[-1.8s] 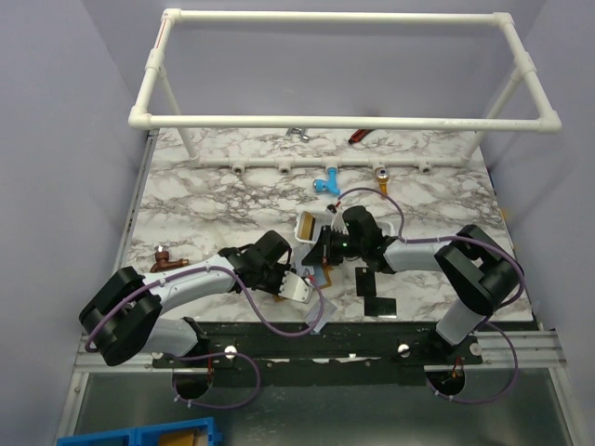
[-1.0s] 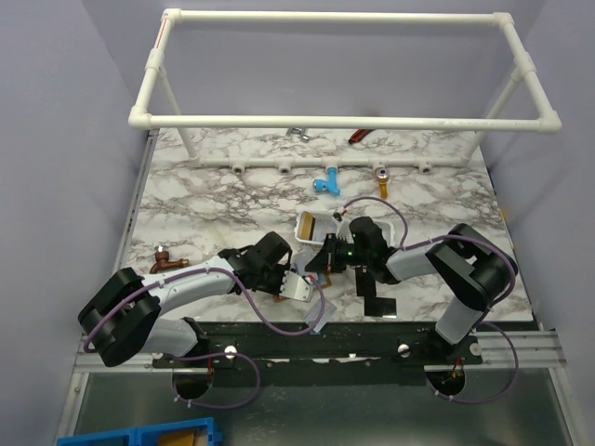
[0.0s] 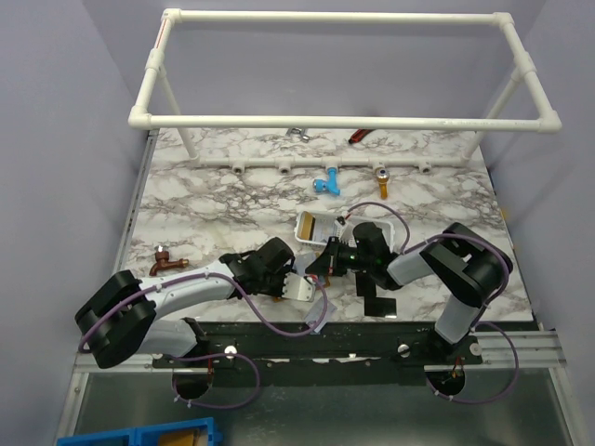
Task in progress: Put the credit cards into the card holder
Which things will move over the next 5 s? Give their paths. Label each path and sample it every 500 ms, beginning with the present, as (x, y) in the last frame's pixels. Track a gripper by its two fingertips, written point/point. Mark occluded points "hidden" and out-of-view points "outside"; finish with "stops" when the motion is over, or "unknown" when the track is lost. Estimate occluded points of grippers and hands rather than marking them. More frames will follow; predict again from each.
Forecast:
robot's right gripper: (306, 270)/(306, 270) (304, 268)/(304, 268) (303, 269)/(303, 269) (302, 270)/(302, 270) (304, 270)/(304, 270) (302, 276)/(302, 276) (307, 275)/(307, 275) (305, 273)/(305, 273) (303, 275)/(303, 275) (301, 278)/(301, 278) (298, 280)/(298, 280)

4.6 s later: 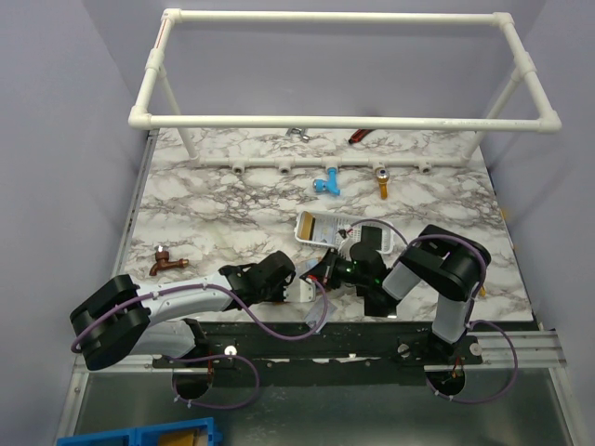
robot's right gripper: (300, 279)/(300, 279) (297, 280)/(297, 280) (295, 276)/(303, 278) (291, 276)/(302, 276) (289, 279)/(304, 277) (296, 284)/(305, 281) (293, 290)/(301, 287) (300, 288)/(301, 287) (304, 275)/(304, 275) (303, 280)/(303, 280) (304, 282)/(304, 282)

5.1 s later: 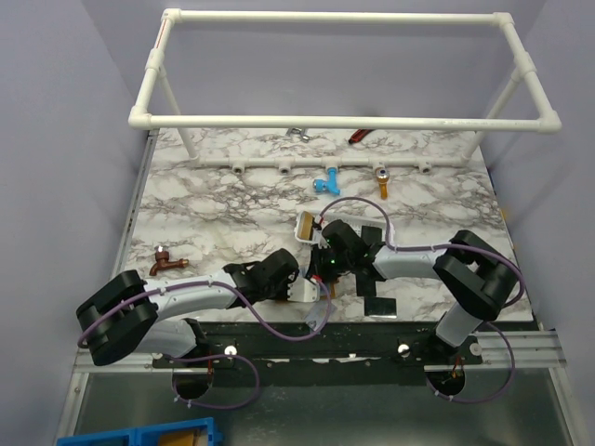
tan card holder with clear sleeves: (302, 283) (302, 282) (301, 281) (301, 280) (298, 278) (298, 278) (298, 276) (297, 275) (298, 267) (297, 252) (293, 247)
robot's left gripper: (277, 282)/(277, 282) (275, 281)/(275, 281) (278, 274)/(278, 275) (278, 277)/(278, 277) (278, 274)/(278, 275) (278, 273)/(278, 274) (278, 274)/(278, 274) (279, 276)/(279, 277) (269, 252)/(269, 253) (264, 237)/(265, 238) (274, 248)/(274, 250)
robot's right gripper: (304, 281)/(304, 281) (295, 279)/(303, 277) (311, 272)/(329, 270) (319, 279)/(334, 281) (317, 279)/(325, 282) (318, 277)/(326, 280) (314, 272)/(320, 275) (313, 270)/(318, 271) (311, 263)/(311, 263) (315, 256)/(315, 256) (310, 246)/(310, 246)

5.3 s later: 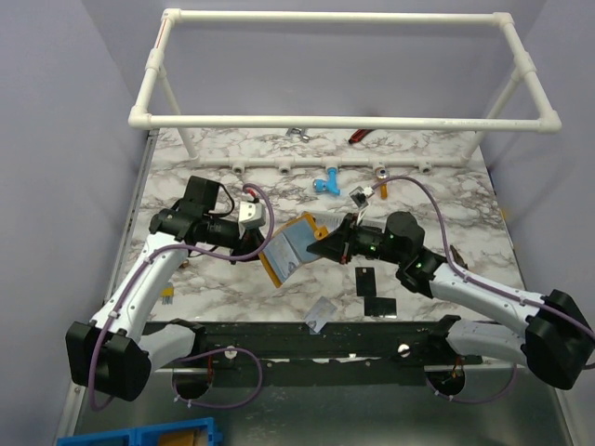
tan card holder with clear sleeves: (291, 248) (296, 245) (291, 264) (292, 274) (293, 278) (296, 280) stops
robot's left gripper: (275, 254)/(275, 256) (286, 254)/(286, 256) (274, 268)/(274, 269) (270, 278)/(270, 279) (281, 276)/(281, 277) (290, 277)/(290, 278) (294, 286)/(294, 286) (293, 286)/(293, 286) (296, 283)/(296, 284) (300, 280)/(300, 281) (288, 274)/(289, 274)
robot's right gripper: (308, 245)/(308, 245) (299, 252)/(299, 252) (282, 271)/(282, 271) (281, 279)/(285, 279) (287, 275)/(303, 274) (308, 270)/(323, 270) (309, 273)/(326, 272) (307, 276)/(321, 274) (319, 272)/(330, 271) (321, 277)/(337, 274) (313, 278)/(333, 269)

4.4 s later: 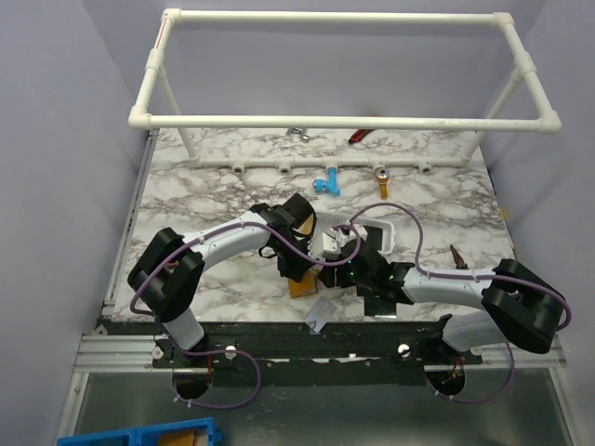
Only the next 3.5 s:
robot's left gripper: (300, 280)/(300, 281) (290, 275)/(290, 275) (293, 270)/(294, 271) (295, 269)/(295, 270) (290, 264)/(290, 265) (285, 266)/(285, 267) stops
robot's right gripper: (319, 274)/(335, 272) (313, 278)/(333, 269) (309, 279)/(321, 273) (323, 274)/(328, 273) (314, 285)/(336, 272) (307, 278)/(324, 266) (313, 261)/(316, 260) (312, 274)/(335, 263)

